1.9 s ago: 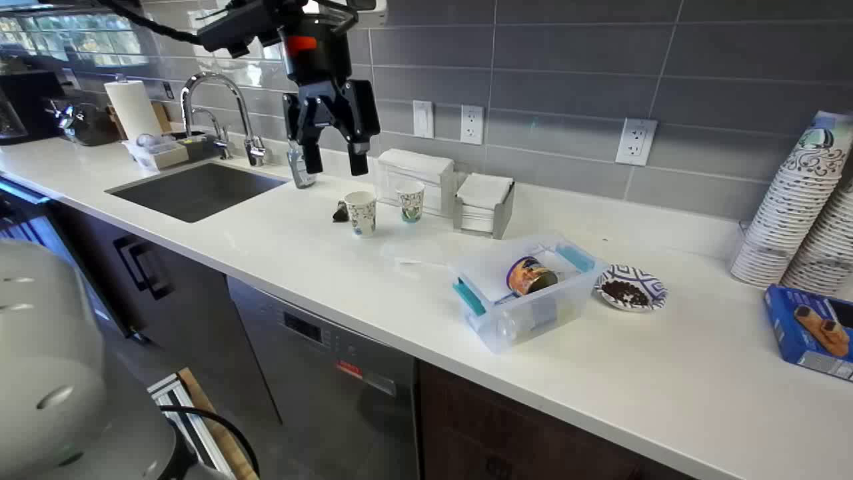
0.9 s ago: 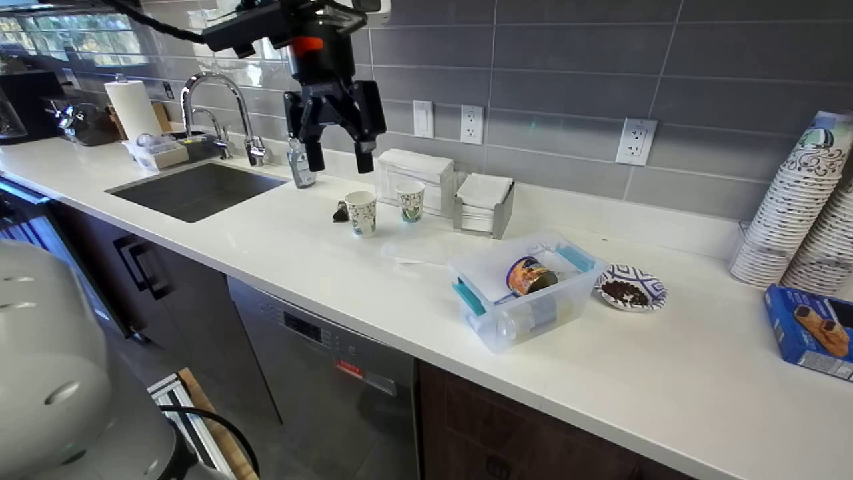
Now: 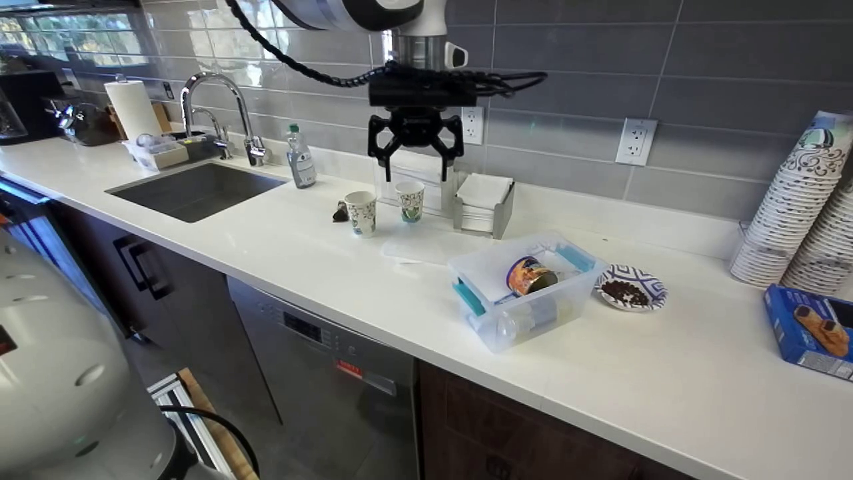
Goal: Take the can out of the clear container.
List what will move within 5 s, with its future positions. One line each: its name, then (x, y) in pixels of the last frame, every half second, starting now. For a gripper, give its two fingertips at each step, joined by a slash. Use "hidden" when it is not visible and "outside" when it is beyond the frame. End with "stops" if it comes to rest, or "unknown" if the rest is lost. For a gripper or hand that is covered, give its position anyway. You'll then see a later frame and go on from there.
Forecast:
orange can with blue lid: (532, 279) (532, 279) (532, 279) (532, 279) (532, 279) (532, 279) (532, 279) (532, 279) (532, 279) (536, 263) (507, 232)
gripper: (442, 180)/(392, 181) (489, 193)/(448, 200) (543, 216)/(512, 230) (555, 227)/(523, 240) (552, 232)/(521, 247) (544, 259)/(511, 274) (540, 260)/(508, 277) (539, 264)/(508, 282) (541, 270)/(513, 288) (547, 254)/(521, 273) (521, 224)/(492, 237)

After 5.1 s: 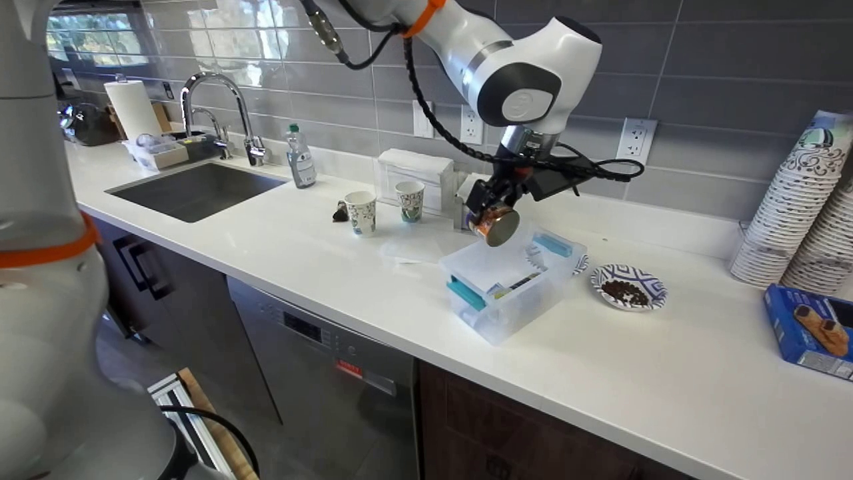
orange can with blue lid: (494, 223) (424, 207) (380, 225) (371, 228) (382, 227) (393, 223) (403, 224) (409, 224) (412, 225) (416, 226) (418, 229)
gripper: (505, 212)/(477, 224) (437, 196)/(413, 205) (384, 215)/(366, 229) (377, 217)/(360, 232) (388, 217)/(371, 234) (399, 211)/(382, 229) (408, 211)/(393, 230) (414, 213)/(399, 232) (417, 212)/(402, 231) (422, 213)/(407, 232) (428, 214)/(411, 234)

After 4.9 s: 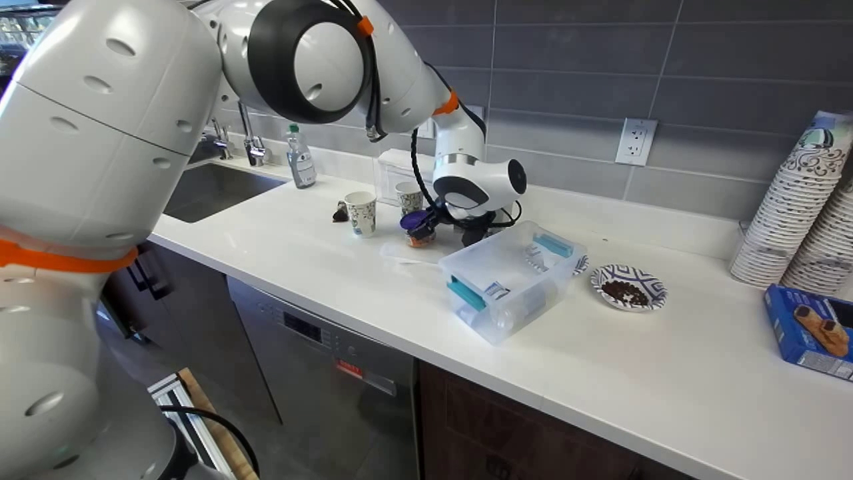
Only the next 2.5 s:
gripper: (427, 214)/(411, 234) (431, 214)/(416, 235) (434, 186)/(421, 207) (459, 179)/(437, 199) (516, 166)/(476, 187) (520, 149)/(472, 170)

